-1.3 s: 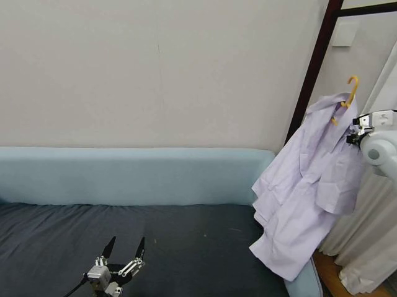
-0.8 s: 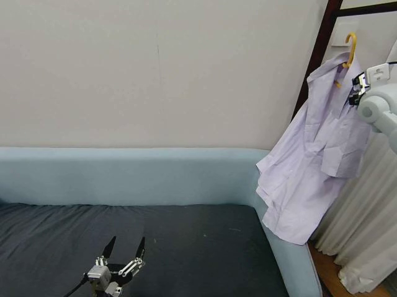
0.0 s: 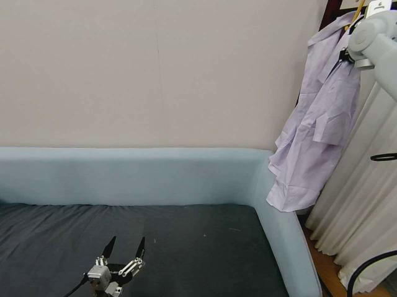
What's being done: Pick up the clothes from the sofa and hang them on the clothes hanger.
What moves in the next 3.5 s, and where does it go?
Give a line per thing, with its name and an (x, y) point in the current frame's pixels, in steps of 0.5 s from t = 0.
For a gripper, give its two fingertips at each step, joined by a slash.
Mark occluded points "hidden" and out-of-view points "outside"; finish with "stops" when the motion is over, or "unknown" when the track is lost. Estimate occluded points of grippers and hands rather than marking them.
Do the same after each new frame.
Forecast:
lavender shirt: (318, 117) (316, 120) (314, 122) (311, 123) (308, 123) (309, 122) (311, 120) (312, 119)
robot's right gripper: (354, 55)/(353, 55) (353, 58)/(352, 58) (352, 49)/(351, 49) (349, 59)/(348, 59) (347, 51)/(331, 52) (341, 41)/(309, 44) (334, 99)/(304, 100) (335, 211)/(303, 212)

